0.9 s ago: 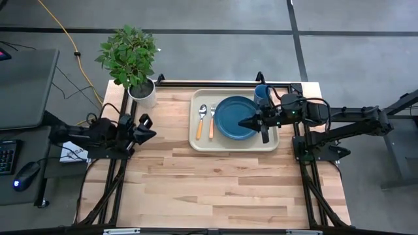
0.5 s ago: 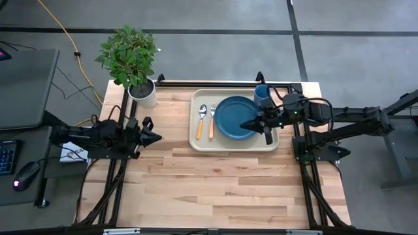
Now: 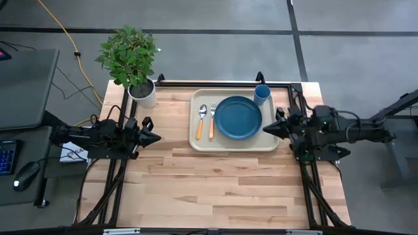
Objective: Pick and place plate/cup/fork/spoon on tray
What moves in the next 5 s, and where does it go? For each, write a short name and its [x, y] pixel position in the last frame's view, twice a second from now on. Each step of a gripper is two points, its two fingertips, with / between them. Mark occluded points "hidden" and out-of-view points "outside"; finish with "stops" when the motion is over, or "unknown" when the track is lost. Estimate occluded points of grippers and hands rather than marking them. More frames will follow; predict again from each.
robot's right gripper: [262, 129]/[262, 129] [271, 136]/[271, 136] [263, 139]/[263, 139] stops

